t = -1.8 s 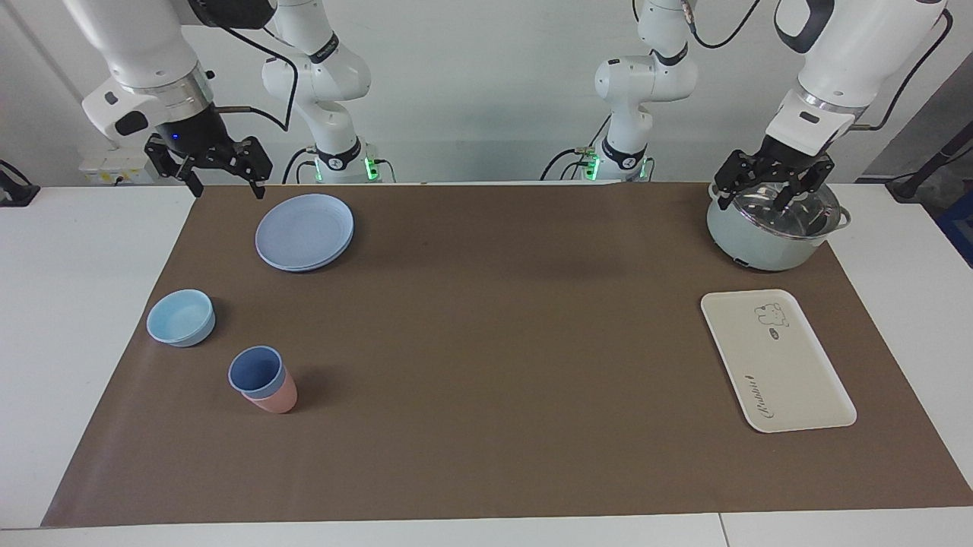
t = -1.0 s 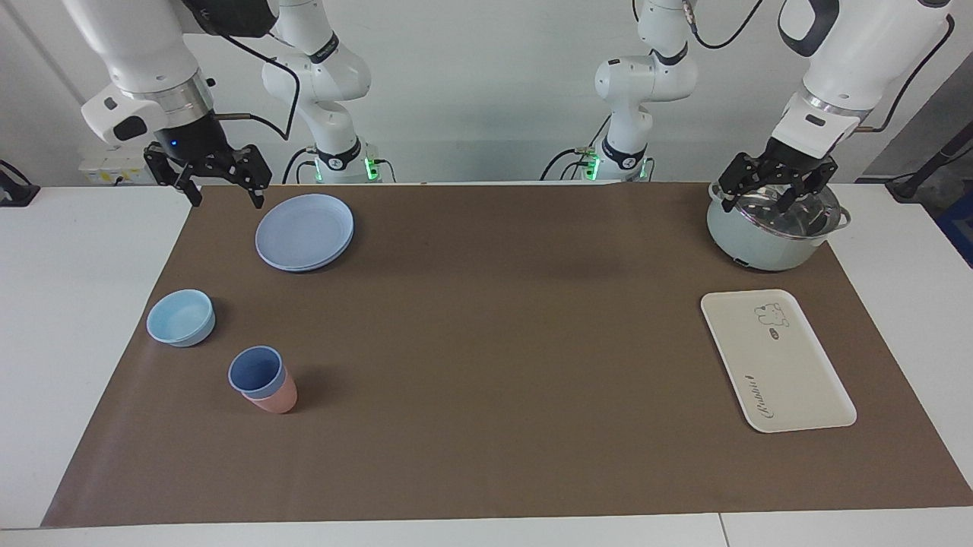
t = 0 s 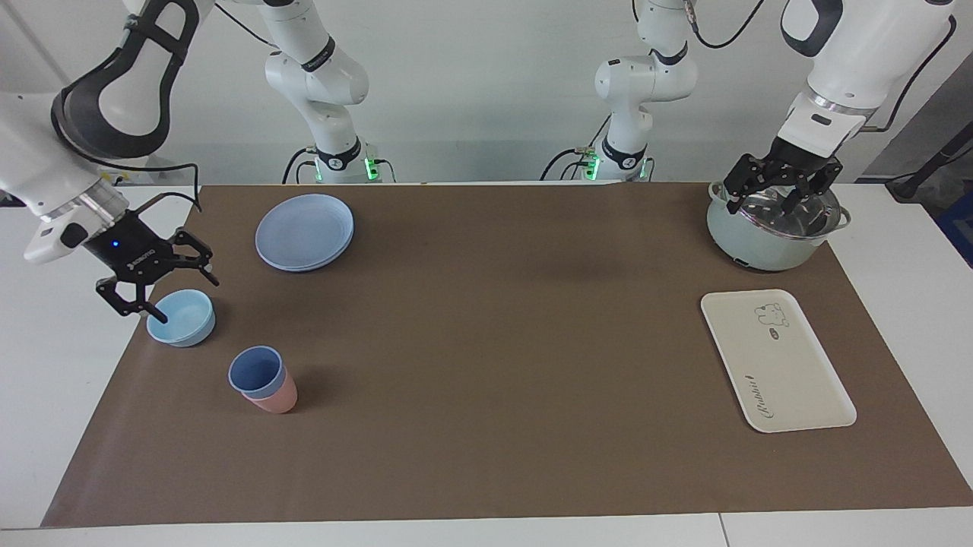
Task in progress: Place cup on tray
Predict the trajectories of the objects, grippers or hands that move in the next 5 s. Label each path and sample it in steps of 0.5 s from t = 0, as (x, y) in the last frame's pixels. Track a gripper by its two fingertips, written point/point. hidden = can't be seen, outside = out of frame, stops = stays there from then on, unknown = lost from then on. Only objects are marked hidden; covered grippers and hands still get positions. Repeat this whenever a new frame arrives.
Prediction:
blue cup: (261, 377) (261, 377) (261, 377) (261, 377) (261, 377) (263, 378) (263, 378) (270, 379) (326, 346) (401, 311) (451, 293)
pink cup: (269, 386) (269, 386) (269, 386) (269, 386) (269, 386) (270, 387) (271, 387) (278, 389) (325, 354) (394, 317) (436, 301)
robot's left gripper: (735, 210)/(785, 209) (735, 210)/(786, 210) (736, 212)/(787, 212) (736, 213)/(787, 212) (735, 213)/(787, 213) (737, 214)/(789, 213) (738, 214)/(789, 213) (733, 214)/(784, 214) (714, 217)/(767, 219) (619, 217)/(664, 228) (530, 254)/(563, 269)
robot's right gripper: (167, 320)/(215, 286) (206, 372)/(241, 331) (232, 387)/(265, 346) (232, 392)/(266, 351) (245, 403)/(281, 364) (253, 409)/(290, 371) (258, 410)/(294, 371) (268, 414)/(299, 381) (306, 382)/(337, 346) (385, 344)/(408, 309) (440, 320)/(458, 288)

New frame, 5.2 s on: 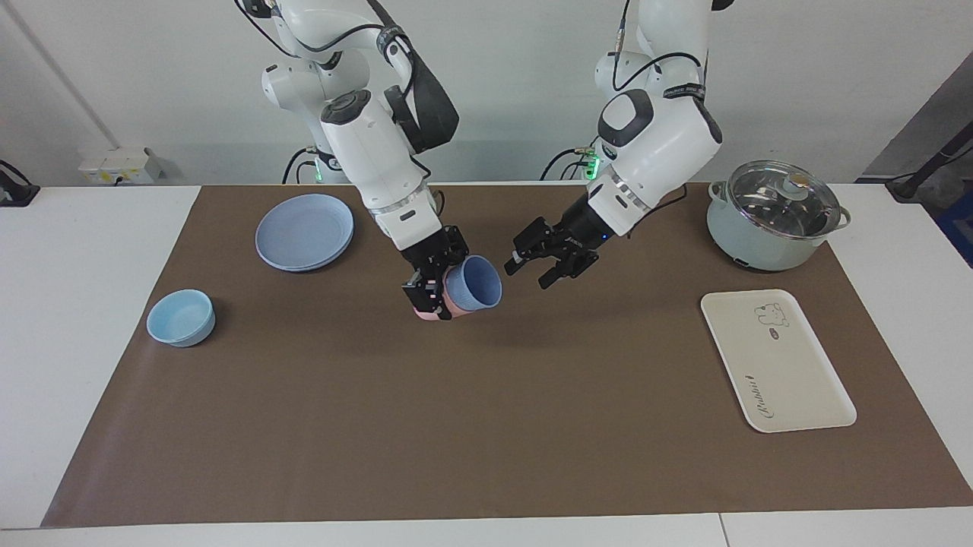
blue cup: (467, 287) (467, 287) (469, 287) (471, 287) (487, 290) (541, 297) (608, 308) (711, 327) (778, 347) (811, 368) (814, 371)
pink cup: (445, 296) (445, 296) (446, 296) (448, 297) (444, 299) (440, 302) (416, 317) (338, 365) (292, 391) (284, 385) (285, 383)
robot's left gripper: (510, 271)/(541, 284) (505, 277)/(530, 289) (485, 285)/(509, 296) (481, 290)/(490, 294) (486, 293)/(489, 294) (523, 288)/(526, 290) (628, 313)/(631, 314) (738, 331)/(740, 331) (800, 343)/(803, 343) (833, 367)/(836, 367) (833, 368)/(836, 367)
robot's right gripper: (447, 318)/(466, 287) (446, 320)/(465, 288) (451, 318)/(469, 286) (450, 319)/(468, 288) (448, 320)/(467, 289) (447, 321)/(465, 290) (406, 341)/(431, 311) (315, 394)/(350, 361) (283, 417)/(317, 385) (278, 407)/(310, 375) (280, 404)/(312, 372)

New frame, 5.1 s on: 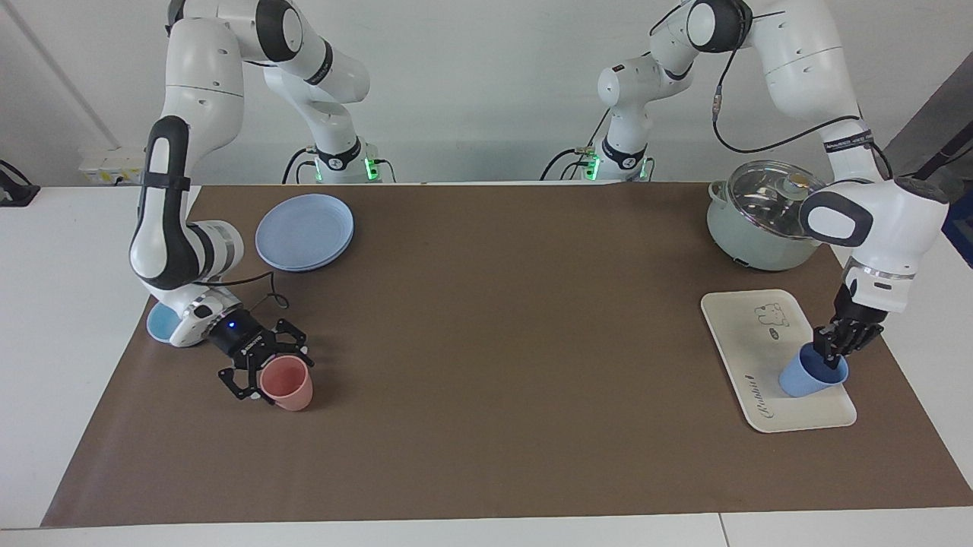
robot's left gripper: (832, 367)/(834, 367) (821, 364)/(824, 363) (815, 365)/(828, 362) (809, 352)/(843, 348) (734, 310)/(785, 312) (722, 244)/(780, 249) (771, 223)/(827, 231) (764, 226)/(823, 232) (770, 234)/(830, 240) (756, 237)/(814, 239) (741, 225)/(798, 227)
robot's right gripper: (278, 404)/(313, 370) (277, 401)/(315, 364) (251, 375)/(298, 335) (254, 354)/(302, 318) (233, 325)/(289, 305) (234, 263)/(290, 262) (207, 193)/(263, 199) (200, 178)/(254, 184) stops

